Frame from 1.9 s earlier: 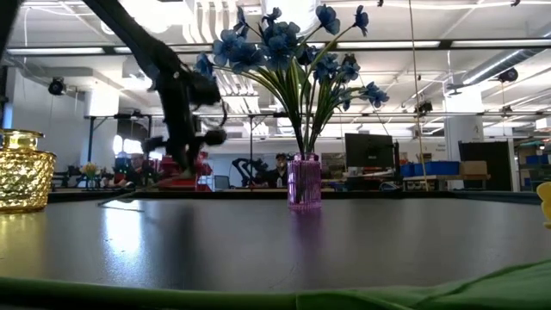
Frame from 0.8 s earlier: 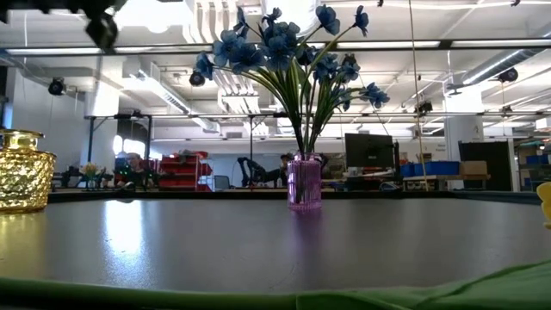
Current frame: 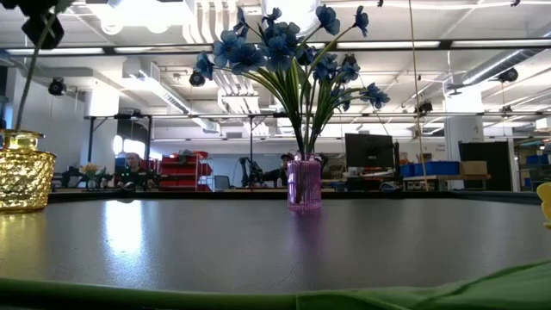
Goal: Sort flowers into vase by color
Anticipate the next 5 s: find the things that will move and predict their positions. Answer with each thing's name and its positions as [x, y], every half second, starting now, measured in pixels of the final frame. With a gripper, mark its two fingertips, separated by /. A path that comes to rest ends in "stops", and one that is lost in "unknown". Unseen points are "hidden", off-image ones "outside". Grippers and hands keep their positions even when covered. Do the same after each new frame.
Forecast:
small red tulip: [41, 45] [41, 60] [19, 60] [75, 86] [89, 91] stops
left gripper: [41, 49]/[48, 48] [30, 66]/[37, 65] [2, 41]/[9, 39] outside outside outside outside outside outside outside outside

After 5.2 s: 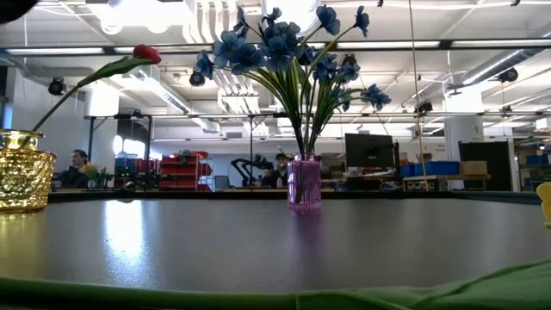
red tulip with broad leaves: hidden hidden hidden hidden [88, 29] [89, 46] [60, 60] [74, 63] [75, 60] [78, 62] [79, 63]
left gripper: outside outside outside outside outside [107, 29]/[112, 25] [68, 35]/[75, 24] outside outside outside outside

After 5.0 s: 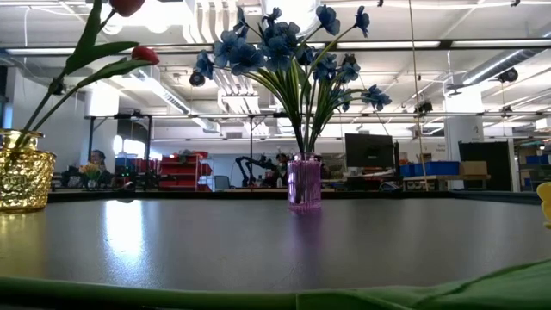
yellow tulip: [362, 294] [362, 294] [370, 284] [280, 38] [9, 4] [33, 26] [39, 30] [46, 34] [49, 42] [45, 56] [51, 60]
left gripper: outside outside [538, 258]/[549, 241] [366, 33]/[379, 28] outside outside outside outside [57, 39]/[65, 37] [35, 55]/[45, 51] [35, 51]/[50, 44]

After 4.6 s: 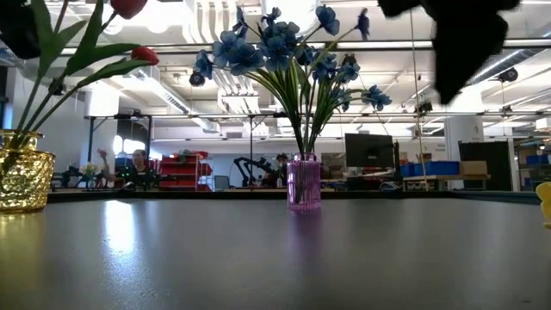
yellow tulip: [45, 59] [53, 60] [61, 61] [66, 62] stops
yellow tulip: [546, 203] [544, 204] [543, 205] [476, 153] [316, 43] [176, 15] [163, 21] [163, 21] [107, 27] [84, 27] [73, 35]
left gripper: [30, 58]/[41, 53] [37, 49]/[52, 41] [43, 41]/[63, 30] [47, 36]/[69, 22] outside outside outside outside outside outside outside
right gripper: [442, 103]/[448, 102] outside outside outside [319, 22]/[329, 21] outside outside outside outside outside outside

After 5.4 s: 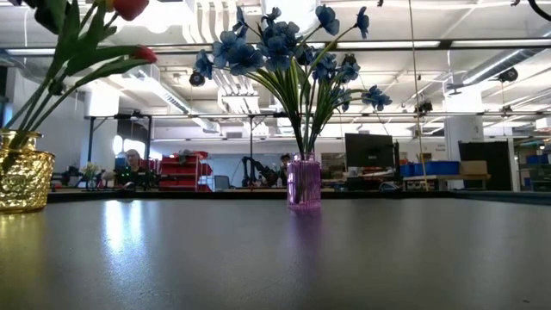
yellow tulip: [65, 41] [54, 39] [50, 52] [24, 59] [7, 65] [18, 68] [14, 70] [9, 93] [4, 116] [3, 121] [3, 121]
right gripper: [56, 34]/[64, 31] [53, 33]/[60, 31] [47, 52]/[55, 50] [24, 55]/[42, 49] [7, 58]/[32, 49] [6, 52]/[33, 44] [3, 21]/[22, 15] outside outside outside outside

